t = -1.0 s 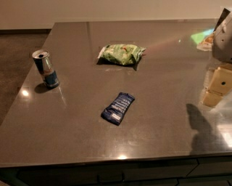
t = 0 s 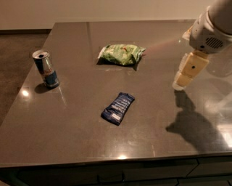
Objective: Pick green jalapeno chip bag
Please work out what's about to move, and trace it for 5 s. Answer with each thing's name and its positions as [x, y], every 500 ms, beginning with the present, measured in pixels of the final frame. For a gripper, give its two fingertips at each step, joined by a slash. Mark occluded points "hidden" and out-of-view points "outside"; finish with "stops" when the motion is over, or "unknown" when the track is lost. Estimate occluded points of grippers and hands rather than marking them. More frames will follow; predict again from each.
green jalapeno chip bag: [121, 54] [121, 54] [121, 54] [121, 54] [121, 54] [121, 54] [121, 54] [121, 54] [120, 54] [117, 50] [114, 43]
robot gripper: [177, 88]/[183, 37] [163, 75]/[176, 33] [150, 66]/[169, 31] [143, 62]/[161, 31] [135, 60]/[154, 32] [129, 62]/[147, 37] [125, 65]/[142, 42] [127, 61]/[137, 47] [128, 57]/[132, 52] [128, 49]/[130, 46] [128, 42]/[130, 38]

